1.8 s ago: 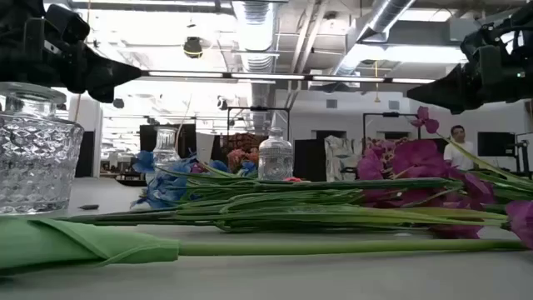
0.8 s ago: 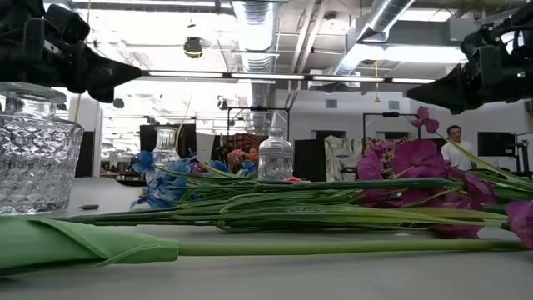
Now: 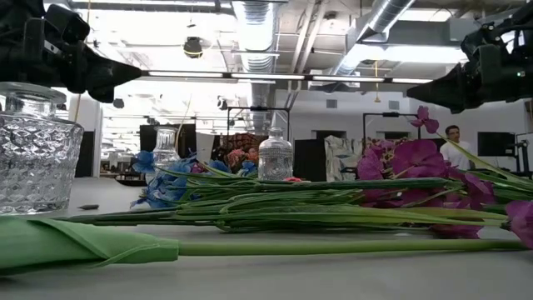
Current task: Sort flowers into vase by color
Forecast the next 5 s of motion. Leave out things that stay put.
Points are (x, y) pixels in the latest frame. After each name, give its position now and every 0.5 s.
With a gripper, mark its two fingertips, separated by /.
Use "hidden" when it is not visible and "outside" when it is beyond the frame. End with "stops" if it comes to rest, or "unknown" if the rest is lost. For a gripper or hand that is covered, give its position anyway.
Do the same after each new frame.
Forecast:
robot's right gripper: (406, 93)/(406, 94) (406, 73)/(406, 75) (412, 42)/(410, 60) (417, 16)/(412, 38) (435, 60)/(438, 84) (473, 110)/(484, 130) (513, 158)/(531, 168) (528, 191)/outside outside outside (499, 167)/(500, 167)

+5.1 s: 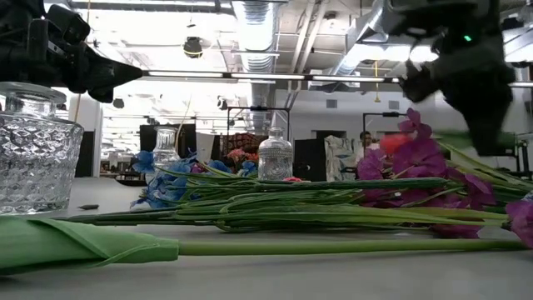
red tulip with long green stem: (475, 143) (408, 94) hidden hidden (192, 29) (150, 29) (77, 26) (76, 29) (80, 35) (79, 49) (81, 46)
robot's right gripper: (483, 153)/(484, 153) (388, 106)/(389, 106) (306, 66)/(307, 67) (269, 10)/(270, 12) outside outside outside outside outside outside (133, 2)/(148, 35)

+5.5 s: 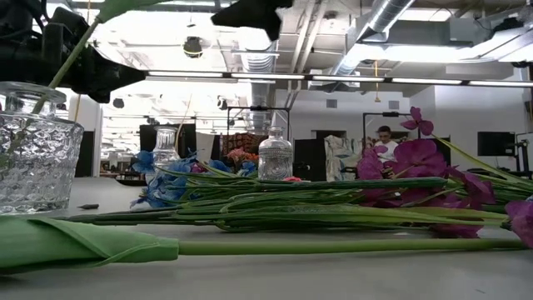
sprig of small blue flowers: (245, 174) (245, 174) (245, 174) (245, 174) (245, 174) (245, 174) (245, 174) (245, 174) (249, 175) (251, 175) (256, 175)
robot's left gripper: (144, 79)/(144, 79) (145, 81)/(145, 80) (148, 70)/(152, 62) (189, 79)/(196, 73) (221, 99)/(229, 94) (231, 141)/(240, 137) (230, 159)/(240, 156) (232, 159)/(242, 156) (236, 177)/(246, 175) (236, 178)/(245, 176) (238, 186)/(248, 184)
robot's right gripper: outside/(217, 22) (274, 20)/(277, 36) (295, 66)/(302, 77) stops

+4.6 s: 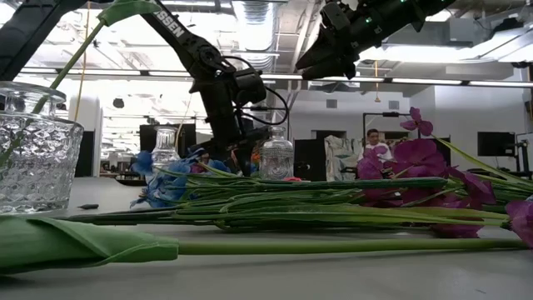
sprig of small blue flowers: (252, 175) (258, 175) (267, 173) (284, 153) (271, 84) (225, 39) (197, 46) (187, 59) (192, 72) (194, 82) (191, 90)
embossed glass bottle vase: (277, 157) (283, 157) (289, 157) stops
robot's left gripper: (236, 179)/(245, 177) (239, 186)/(248, 184) (245, 183)/(246, 183) (272, 143)/(272, 143) (259, 78)/(259, 78) (212, 50)/(212, 50) (190, 61)/(191, 61) (182, 76)/(182, 76) (184, 84)/(184, 84) (188, 96)/(189, 96) (184, 100)/(187, 100)

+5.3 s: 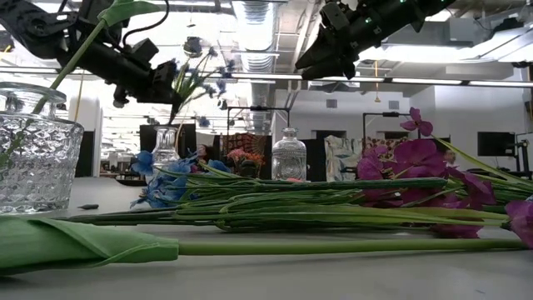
sprig of small blue flowers: (188, 94) (183, 105) stops
robot's left gripper: (174, 101)/(180, 100) (162, 93)/(169, 90) (154, 99)/(159, 93) (155, 99)/(160, 93) stops
robot's right gripper: (296, 67)/(302, 78) (296, 67)/(302, 78) (293, 50)/(299, 59) (280, 49)/(284, 59) (250, 99)/(253, 106) (242, 135)/(245, 141) (236, 143)/(238, 148) (227, 142)/(230, 145) (223, 160)/(226, 160) (224, 162)/(228, 163) (215, 184)/(220, 183)

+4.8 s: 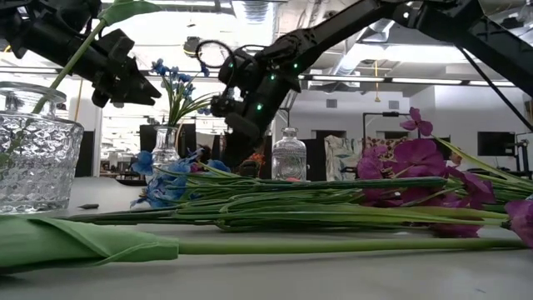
sprig of small purple flowers: (232, 179) (232, 179) (232, 179) (238, 175) (251, 139) (268, 86) (300, 33) (310, 12) (314, 15) (316, 20) (312, 26)
embossed glass bottle vase: (289, 157) (289, 157) (289, 157) (300, 156) (308, 156) stops
robot's right gripper: (219, 173)/(224, 173) (219, 200)/(224, 197) (222, 199)/(224, 198) (227, 181)/(228, 181) (234, 138)/(235, 138) (257, 73)/(257, 73) (287, 18)/(287, 19) outside outside outside outside

